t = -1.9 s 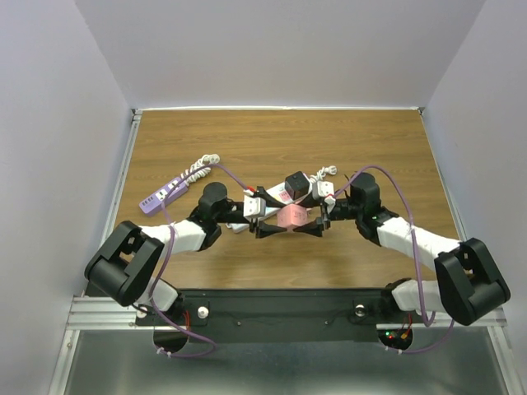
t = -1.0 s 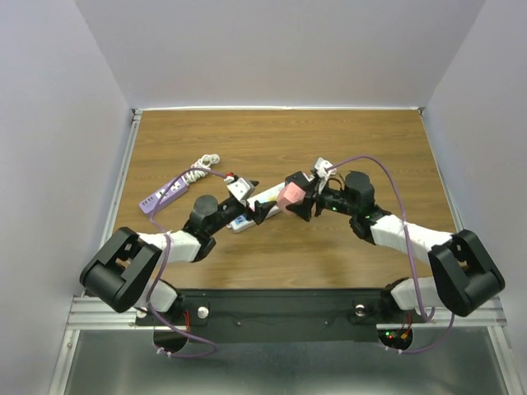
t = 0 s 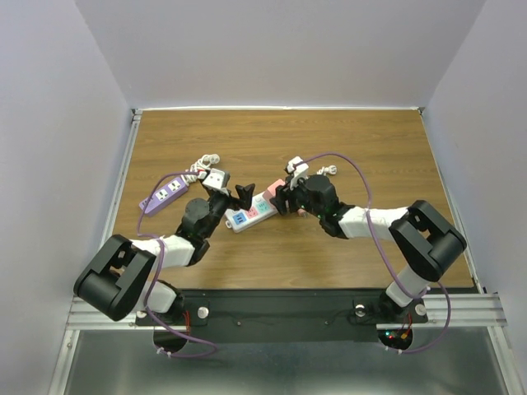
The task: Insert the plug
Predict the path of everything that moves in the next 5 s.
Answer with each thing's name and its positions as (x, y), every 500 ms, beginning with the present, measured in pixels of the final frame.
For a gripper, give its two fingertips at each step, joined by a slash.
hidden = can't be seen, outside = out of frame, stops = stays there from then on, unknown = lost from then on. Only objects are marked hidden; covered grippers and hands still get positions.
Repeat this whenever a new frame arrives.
large pink cube adapter: (276, 193) (275, 193) (275, 193) (276, 193) (277, 191) (274, 187) (272, 180) (272, 173) (273, 170) stops
white power strip: (270, 205) (270, 205) (270, 205) (270, 205) (270, 202) (268, 196) (267, 189) (269, 183) (269, 180) stops
robot's left gripper: (230, 175)/(254, 183) (231, 175)/(254, 184) (231, 175)/(254, 184) (231, 177)/(254, 185) (231, 177)/(254, 185) (231, 177)/(253, 186) (229, 179)/(250, 183) (233, 181)/(250, 182) (238, 178)/(247, 179) stops
robot's right gripper: (270, 198)/(283, 188) (269, 197)/(284, 189) (269, 199)/(284, 190) (270, 199)/(286, 191) (269, 196)/(285, 189) (265, 190)/(281, 183) (263, 182)/(279, 175) (265, 176)/(280, 168) (265, 170)/(280, 162) (265, 167)/(279, 159) (269, 172)/(283, 164)

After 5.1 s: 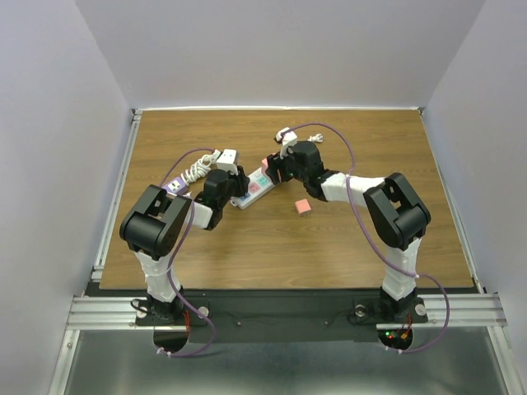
large pink cube adapter: (274, 167) (275, 167) (276, 168) (274, 168) (272, 167) (273, 171) (273, 177) (273, 182) stops
white power strip: (270, 178) (271, 178) (273, 179) (272, 178) (270, 178) (271, 183) (271, 189) stops
black cube adapter: hidden hidden hidden hidden (293, 157) (295, 161) (295, 167) (295, 171) stops
robot's left gripper: (242, 178)/(250, 179) (243, 178)/(249, 179) (245, 179)/(250, 180) (244, 179)/(249, 180) (248, 180)/(252, 181) (248, 180)/(255, 182) (247, 182)/(255, 184) (241, 182)/(256, 185) (232, 175)/(249, 178) (230, 180)/(247, 183) (235, 185)/(252, 190)
robot's right gripper: (269, 172)/(283, 164) (269, 173)/(283, 165) (269, 177)/(283, 169) (267, 180)/(281, 172) (264, 179)/(279, 172) (264, 180)/(279, 173) (263, 190)/(279, 180) (273, 215)/(290, 203) (291, 213)/(313, 202) (294, 210)/(316, 200) (297, 203)/(307, 198)

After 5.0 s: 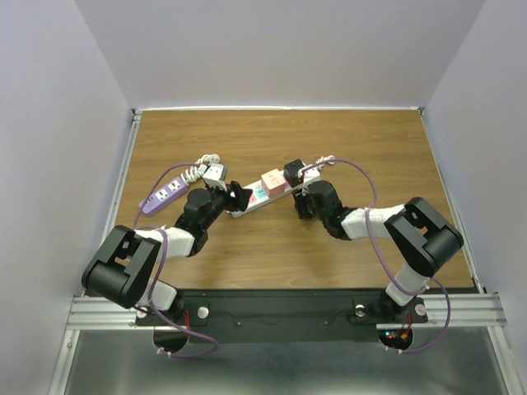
small pink plug: hidden (285, 186) (276, 184) (274, 183) (274, 186) (274, 187) (274, 185) stops
robot's left gripper: (235, 185)/(252, 190) (254, 191)/(270, 200) (260, 199)/(275, 207) (270, 203)/(284, 213) (267, 204)/(282, 212) (268, 201)/(283, 210) (268, 193)/(284, 203) (277, 194)/(281, 196) (277, 196)/(280, 198) (276, 194)/(276, 194) (271, 194)/(271, 194)
robot's right gripper: (297, 203)/(307, 198) (278, 184)/(288, 178) (267, 185)/(276, 179) (268, 184)/(276, 177) (267, 189)/(275, 182) (267, 189)/(275, 182) (266, 187)/(274, 181) (268, 186)/(276, 180) (269, 196)/(281, 184) (271, 203)/(289, 185) (268, 200)/(284, 178)

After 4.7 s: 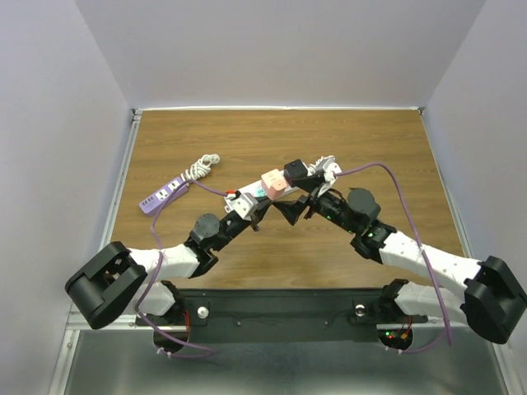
small pink plug: (279, 187) (277, 185) (273, 185) (268, 187) (277, 176) (276, 181) (264, 189) (254, 191) (250, 188) stops
robot's left gripper: (274, 196)/(274, 196) (269, 195)/(269, 195) (266, 196)/(266, 196) (263, 196)/(263, 196) (247, 185)/(267, 199) (231, 172)/(255, 179) (198, 184)/(223, 184) (203, 185)/(228, 185) stops
robot's right gripper: (272, 202)/(289, 182) (263, 200)/(279, 180) (260, 194)/(276, 176) (260, 190)/(268, 182) (266, 183)/(275, 173) (271, 183)/(281, 173) (255, 201)/(262, 190) (245, 195)/(253, 185) (242, 192)/(250, 183) (243, 191)/(252, 183) (245, 189)/(255, 181)

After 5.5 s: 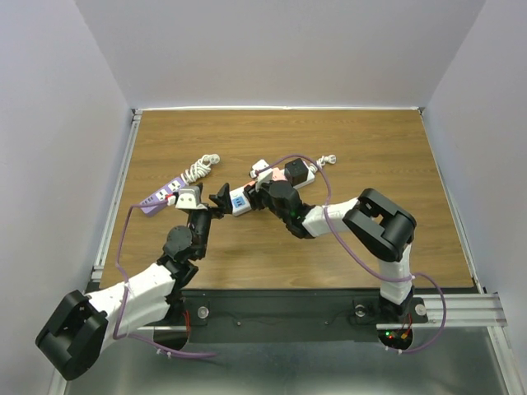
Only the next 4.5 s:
robot's right gripper: (245, 190)/(255, 182) (244, 189)/(255, 182) (246, 190)/(257, 183) (244, 193)/(256, 186) (243, 195)/(254, 188) (238, 192)/(249, 186) (234, 192)/(245, 186) (234, 194)/(245, 188) (232, 203)/(250, 191) (246, 207)/(267, 189)

